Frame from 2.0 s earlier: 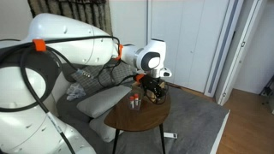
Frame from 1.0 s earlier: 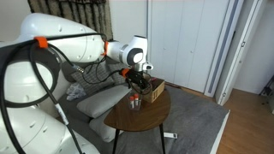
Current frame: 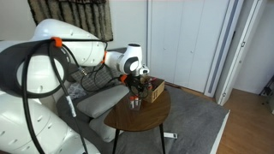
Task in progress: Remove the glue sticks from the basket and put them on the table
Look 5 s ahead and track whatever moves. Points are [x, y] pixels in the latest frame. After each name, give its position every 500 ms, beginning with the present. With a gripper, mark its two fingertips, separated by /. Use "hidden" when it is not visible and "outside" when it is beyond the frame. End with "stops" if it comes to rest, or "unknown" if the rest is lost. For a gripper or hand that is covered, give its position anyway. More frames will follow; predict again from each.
white glue stick with orange cap: [137, 101] [137, 101] [137, 101] [137, 101] [140, 92] [148, 87] [155, 97] [152, 108] [151, 111] stops
gripper: [139, 95]/[131, 92] [140, 95]/[133, 93] [139, 96]/[134, 94] [139, 96]/[135, 95] [141, 86]/[137, 85] [150, 78]/[146, 77] [158, 91]/[154, 90] [154, 103]/[150, 101] [154, 106]/[151, 105] [157, 106]/[150, 103] [157, 96]/[145, 91]

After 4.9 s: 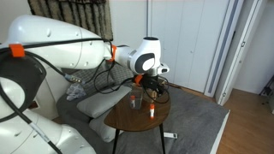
white glue stick with orange cap: [133, 102] [133, 102] [133, 102] [133, 102] [133, 102] [133, 102] [133, 102] [134, 99] [136, 94] [137, 90] [135, 97]
gripper: [158, 97]/[146, 93] [144, 93]/[132, 89] [139, 96]/[127, 93] [140, 96]/[129, 93] [140, 97]/[131, 94] [138, 98]/[131, 96] [137, 99]/[131, 97] [136, 98]/[133, 97] [137, 89]/[134, 88] [140, 85]/[136, 85] [138, 92]/[134, 91]

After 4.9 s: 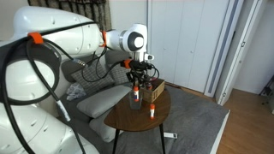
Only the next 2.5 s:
white glue stick with orange cap: [136, 94] [132, 105] [131, 112] stops
gripper: [139, 89]/[135, 88] [135, 100]/[131, 99] [135, 107]/[131, 106] [135, 109]/[130, 107] [141, 99]/[129, 97] [149, 86]/[135, 84]

